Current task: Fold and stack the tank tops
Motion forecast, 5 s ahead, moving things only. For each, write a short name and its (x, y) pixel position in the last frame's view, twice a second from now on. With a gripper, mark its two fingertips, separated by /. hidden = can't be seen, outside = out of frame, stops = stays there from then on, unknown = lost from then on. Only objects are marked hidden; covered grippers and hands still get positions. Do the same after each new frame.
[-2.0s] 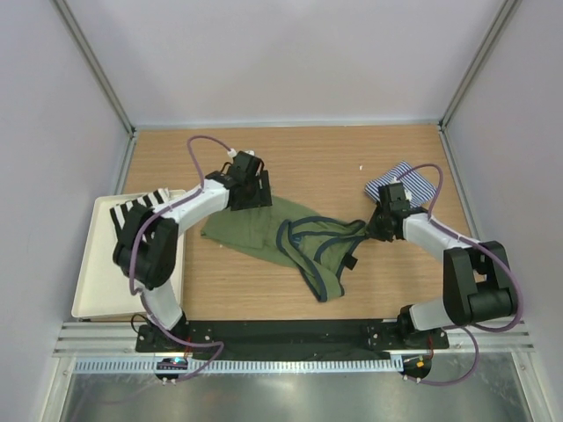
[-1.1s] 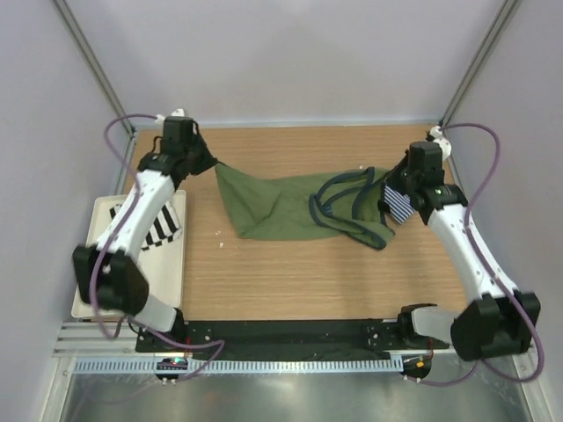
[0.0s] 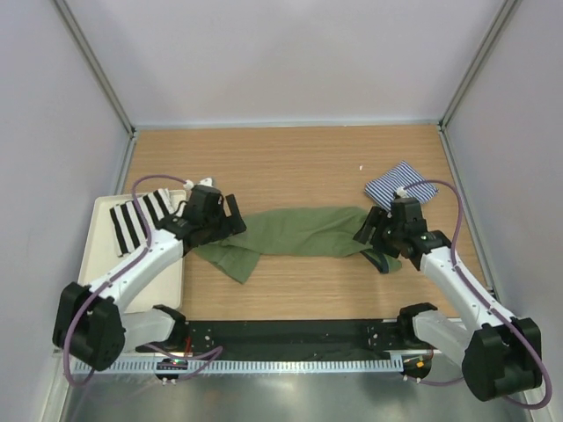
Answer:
folded blue striped tank top: (401, 191) (402, 191) (414, 188) (422, 186) stops
robot's left gripper: (218, 234)/(244, 225) (222, 238)/(239, 233) (210, 234)/(210, 234) (218, 227)/(218, 227) (216, 231)/(216, 231) (214, 235)/(214, 235) (214, 230)/(214, 230) (218, 233)/(219, 233) (209, 211)/(215, 209) (218, 220)/(244, 218) (230, 221)/(256, 221)
robot's right gripper: (356, 237)/(375, 246) (359, 210)/(379, 220) (363, 192)/(378, 203) (368, 187)/(385, 198) (327, 235)/(344, 235) (319, 255)/(337, 252) (314, 255)/(326, 250) (324, 249)/(324, 249) (347, 193)/(347, 193) (344, 204)/(359, 206) (327, 223)/(334, 223)

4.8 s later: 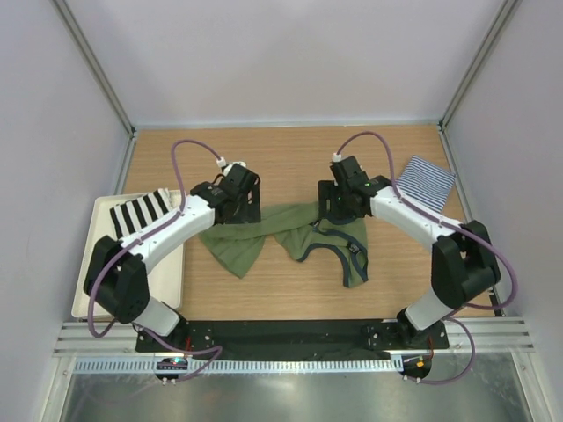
green tank top with navy trim: (289, 234) (289, 233) (293, 233) (293, 233) (296, 226) (319, 201) (368, 266) (397, 282) (377, 272) (358, 262) (354, 257)
robot's left gripper: (225, 219)/(253, 218) (234, 219)/(256, 220) (247, 219)/(247, 219) (241, 214)/(270, 217) (262, 229)/(263, 230) (246, 152)/(246, 152) (206, 186)/(235, 185) (274, 214)/(302, 225) (302, 217)/(328, 231) (311, 238)/(334, 253) (326, 251)/(334, 256)
robot's right gripper: (320, 216)/(344, 216) (372, 232)/(372, 232) (390, 233)/(390, 233) (388, 230)/(388, 230) (385, 228)/(385, 228) (383, 141)/(383, 141) (474, 146)/(475, 146) (359, 120)/(359, 120) (355, 129)/(355, 129) stops

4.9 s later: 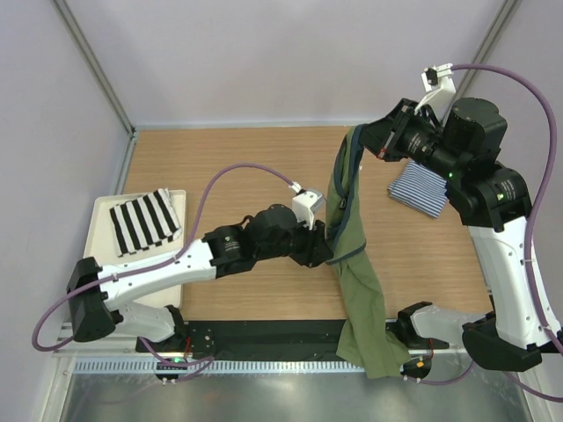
green tank top with navy trim: (358, 262) (346, 245) (306, 140) (314, 159) (309, 249) (285, 224) (274, 207) (273, 205) (273, 205) (282, 196) (292, 187)
robot's left gripper: (325, 248)/(334, 254) (316, 222)/(316, 223) (231, 77)/(231, 77) (157, 170)/(157, 170) (232, 116)/(232, 116) (223, 125)/(224, 124) (196, 137)/(212, 122) (198, 181)/(217, 165) (208, 212)/(227, 199) stops
robot's right gripper: (354, 131)/(354, 131) (362, 123)/(362, 123) (378, 40)/(378, 41) (474, 102)/(474, 102) (382, 90)/(382, 91) (318, 97)/(338, 106) (352, 165)/(370, 173) (367, 217)/(381, 222) (371, 222)/(372, 222) (383, 158)/(396, 169) (321, 225)/(333, 225)

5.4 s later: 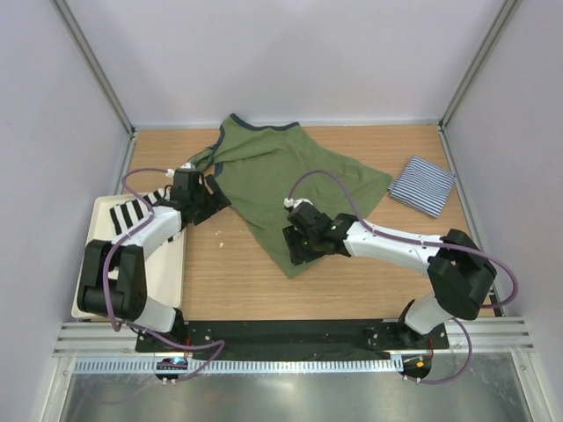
robot's left gripper: (211, 214)/(229, 203) (212, 213)/(230, 201) (214, 212)/(231, 202) (213, 213)/(232, 204) (215, 212)/(234, 203) (221, 216)/(239, 208) (223, 217)/(241, 209) (223, 217)/(241, 209) (222, 217)/(240, 208) (217, 217)/(234, 206) (230, 214)/(241, 206)
robot's right gripper: (293, 261)/(306, 255) (293, 270)/(298, 268) (288, 276)/(298, 270) (288, 273)/(292, 270) (286, 280)/(286, 280) (304, 251)/(311, 250) (313, 252)/(326, 249) (304, 257)/(316, 256) (305, 253)/(305, 253) (345, 237)/(345, 237) (354, 241)/(354, 241)

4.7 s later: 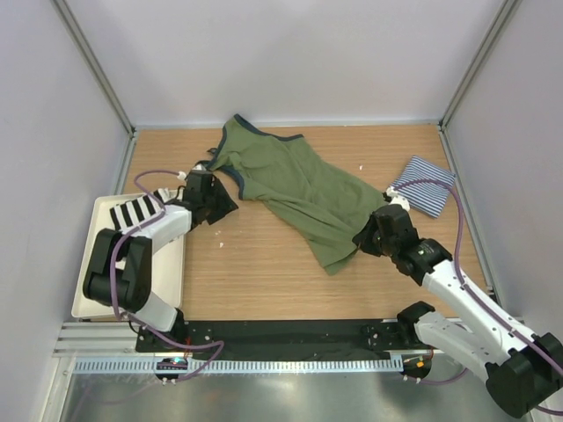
green tank top with navy trim: (299, 188) (299, 188) (299, 188) (299, 188) (302, 158) (267, 202) (289, 252) (309, 232) (311, 211) stops
robot's left gripper: (224, 214)/(236, 206) (235, 205)/(246, 198) (241, 196)/(248, 191) (245, 191)/(245, 191) (212, 128)/(213, 128) (156, 146)/(156, 146) (200, 155)/(200, 155) (247, 162)/(247, 162) (237, 141)/(255, 126) (252, 181)/(271, 182) (251, 203)/(264, 205)
robot's right gripper: (355, 240)/(355, 240) (353, 241)/(353, 241) (353, 239)/(353, 239) (355, 237)/(355, 237) (375, 128)/(375, 128) (425, 159)/(425, 159) (412, 142)/(412, 142) (377, 160)/(377, 160) (376, 144)/(388, 156) (377, 192)/(388, 201) (375, 214)/(387, 223)

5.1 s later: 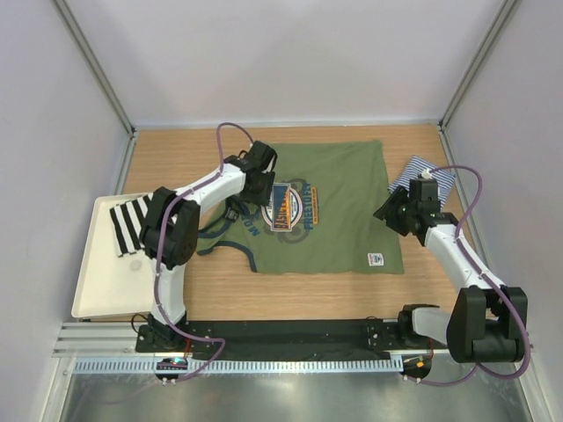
robot's left gripper: (252, 202)/(264, 204) (242, 195)/(242, 195) (215, 151)/(215, 151) (194, 157)/(194, 157) (186, 166)/(209, 153) (164, 147)/(190, 127) (177, 211)/(204, 195) (221, 246)/(244, 236) (241, 267)/(270, 262) (245, 268)/(270, 262) (249, 270)/(268, 266)
robot's right gripper: (375, 214)/(387, 223) (376, 225)/(389, 234) (378, 245)/(390, 254) (383, 247)/(393, 256) (391, 248)/(401, 257) (399, 249)/(408, 259) (399, 248)/(406, 257) (393, 258)/(400, 265) (397, 261)/(408, 275) (400, 270)/(403, 274) (400, 269)/(401, 270)

